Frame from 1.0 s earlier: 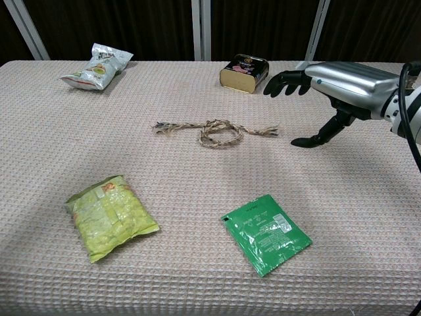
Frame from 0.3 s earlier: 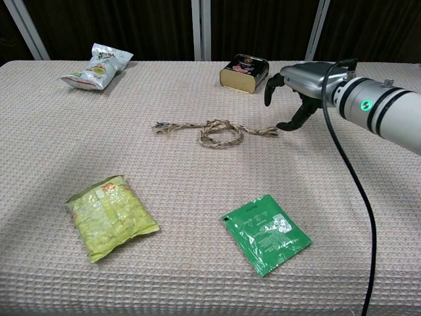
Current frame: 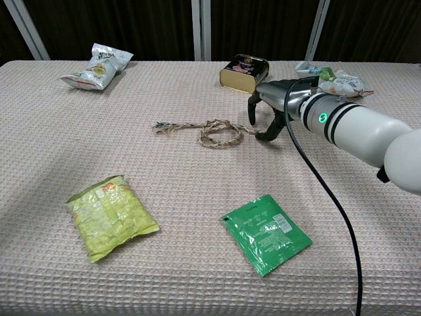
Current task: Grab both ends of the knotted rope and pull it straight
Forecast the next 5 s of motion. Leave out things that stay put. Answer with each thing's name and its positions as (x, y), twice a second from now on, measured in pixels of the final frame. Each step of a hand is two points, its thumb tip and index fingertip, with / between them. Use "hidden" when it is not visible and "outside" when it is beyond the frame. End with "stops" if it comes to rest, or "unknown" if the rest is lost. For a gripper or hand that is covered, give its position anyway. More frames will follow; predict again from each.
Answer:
braided beige rope: (216, 131) (216, 131) (216, 128) (233, 117) (245, 119) (245, 119) (246, 119) (245, 114) (234, 91) (216, 120) (206, 126)
left robot hand: outside outside outside (79, 123)/(94, 84) (170, 129)/(177, 110) (186, 130)/(187, 123) (188, 128)/(187, 123) (178, 117)/(177, 112) (96, 99)/(94, 93) (44, 106)/(42, 102) (27, 111)/(24, 106)
right robot hand: (256, 136)/(253, 124) (250, 135)/(251, 128) (255, 120)/(255, 116) (279, 86)/(280, 82) (297, 80)/(298, 76) (298, 80)/(300, 77) (301, 81)/(302, 77) (308, 77)/(308, 73) (352, 74)/(353, 70) (364, 94)/(365, 90) (371, 110)/(372, 106)

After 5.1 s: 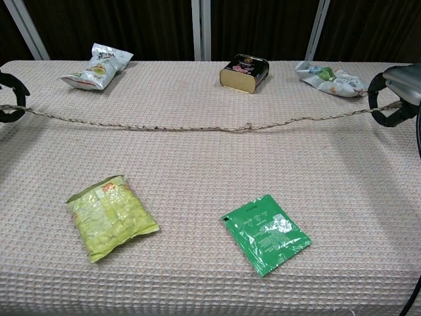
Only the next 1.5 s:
left robot hand: (24, 111)/(22, 107) (14, 111)/(11, 106) (12, 113)/(11, 105) (9, 111)/(17, 86)
right robot hand: (372, 113)/(374, 109) (376, 122)/(378, 118) (379, 126)/(378, 113) (389, 123)/(377, 75)

